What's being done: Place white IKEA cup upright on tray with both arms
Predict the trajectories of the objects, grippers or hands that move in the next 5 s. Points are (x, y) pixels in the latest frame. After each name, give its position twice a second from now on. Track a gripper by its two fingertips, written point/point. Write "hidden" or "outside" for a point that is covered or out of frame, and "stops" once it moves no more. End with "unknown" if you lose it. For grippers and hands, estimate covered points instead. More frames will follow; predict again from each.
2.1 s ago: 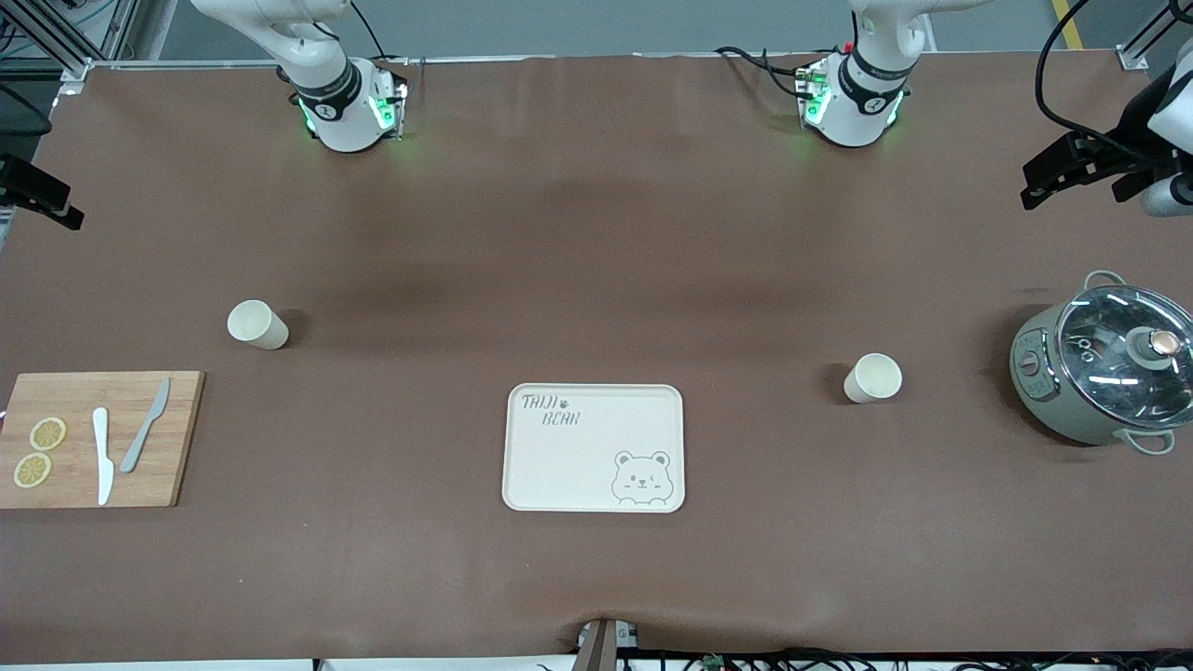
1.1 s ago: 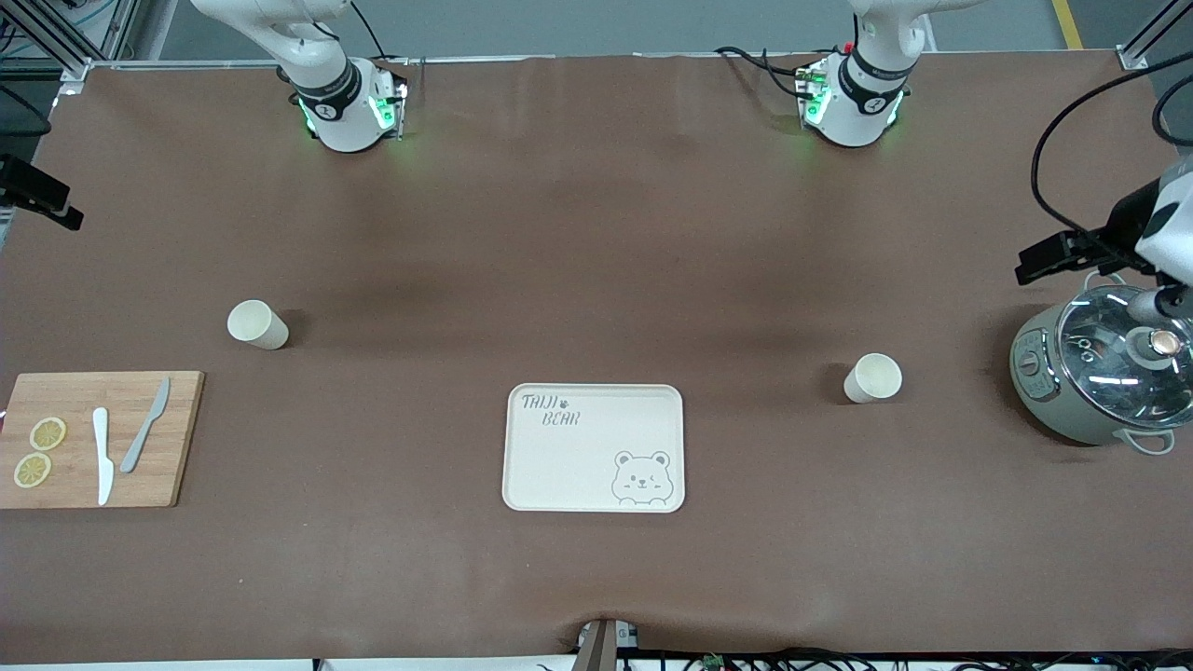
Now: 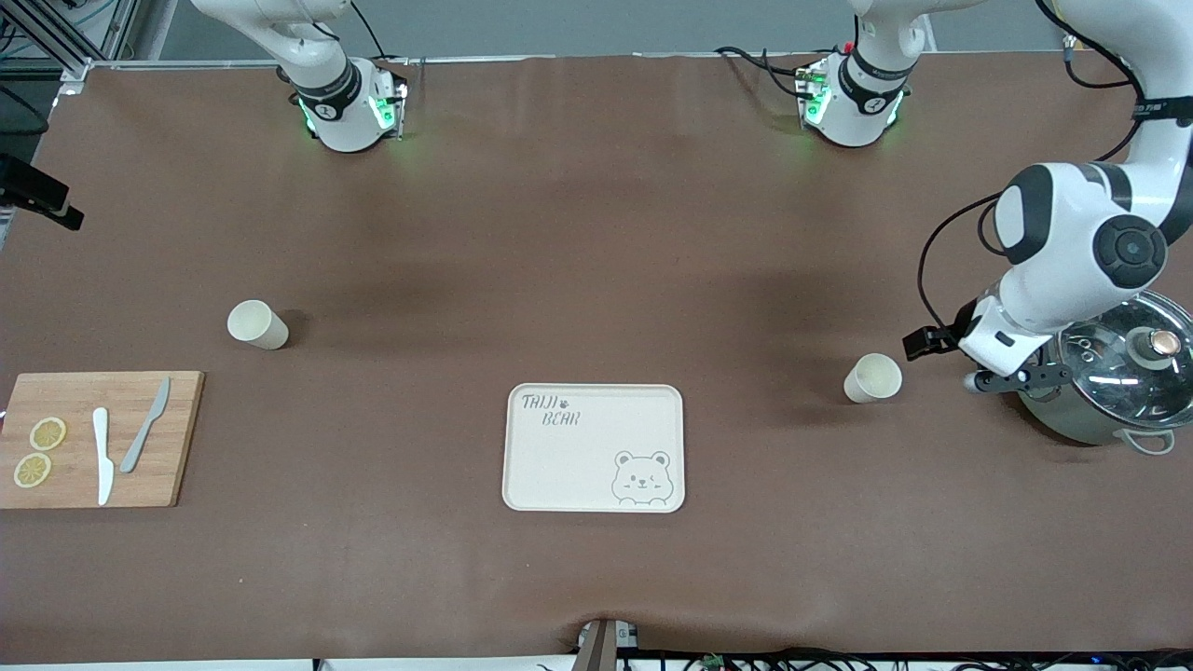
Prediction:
white cup: (872, 378) (872, 378) (872, 379) (866, 392) (816, 398) (743, 409) (668, 420) (652, 418) stops
robot's left gripper: (911, 355)/(963, 350) (887, 375)/(930, 371) (887, 377)/(901, 375) (888, 392)/(890, 392) (837, 399)/(839, 399) (738, 409)/(740, 409) (681, 418)/(683, 417) (666, 417)/(673, 415) (659, 439)/(700, 424) (773, 432)/(829, 411) (891, 393)/(954, 372)
robot's right gripper: outside/(78, 223) outside/(64, 222) outside/(69, 227) (8, 243)/(82, 246) (55, 270)/(121, 272) (66, 286)/(126, 293) (124, 323)/(176, 331) (169, 336)/(217, 340) (196, 325)/(239, 326) (219, 318)/(242, 319) (234, 318)/(235, 318)

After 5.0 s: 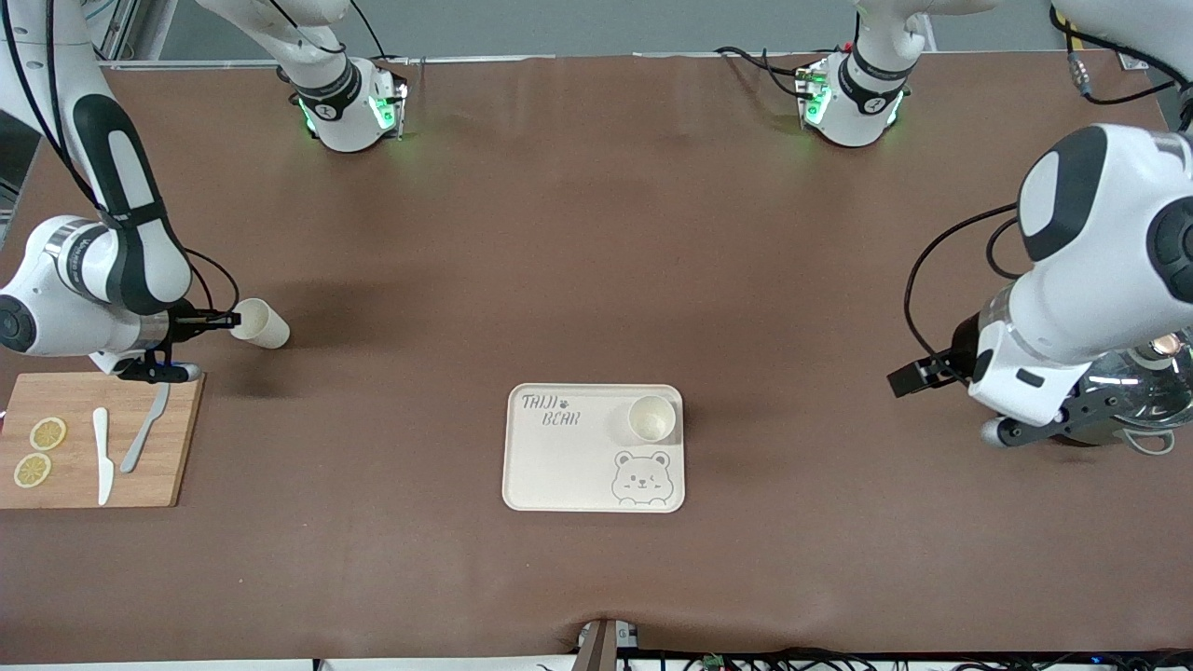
white cup: (259, 324) (287, 341) (368, 369) (427, 395) (480, 407) (513, 414) (528, 415) stops
robot's left gripper: (897, 390)/(961, 369) (962, 346)/(1034, 329) (1001, 321)/(1081, 306) (1010, 320)/(1091, 304) (1019, 313)/(1102, 297) (1026, 272)/(1107, 263) (1039, 230)/(1118, 226) (1016, 228)/(1097, 226) (1019, 225)/(1100, 223) (1006, 226)/(1086, 223) (1007, 225)/(1087, 221)
robot's right gripper: (234, 317)/(236, 318) (264, 335)/(265, 336) (346, 358)/(348, 358) (406, 379)/(408, 380) (475, 396)/(476, 397) (508, 397)/(509, 398) (524, 396)/(524, 397) (515, 387)/(531, 412) (498, 383)/(527, 425) (414, 372)/(447, 416) (285, 319)/(332, 356)

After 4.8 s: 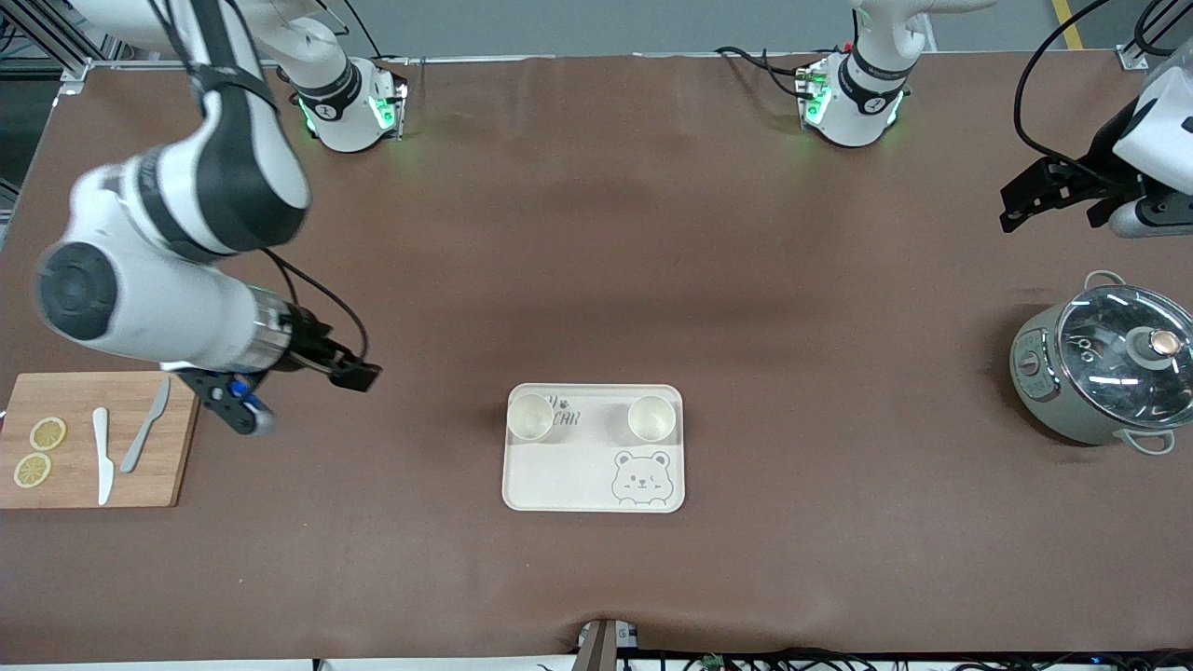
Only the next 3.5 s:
robot's left gripper: (1007, 226)/(1087, 221) (1007, 224)/(1087, 219) (1012, 207)/(1092, 202) (1014, 192)/(1096, 186) stops
robot's right gripper: (332, 335)/(378, 373) (219, 296)/(270, 326) (89, 281)/(155, 293) (27, 262)/(107, 251) (67, 227)/(141, 228) (45, 233)/(124, 230) stops

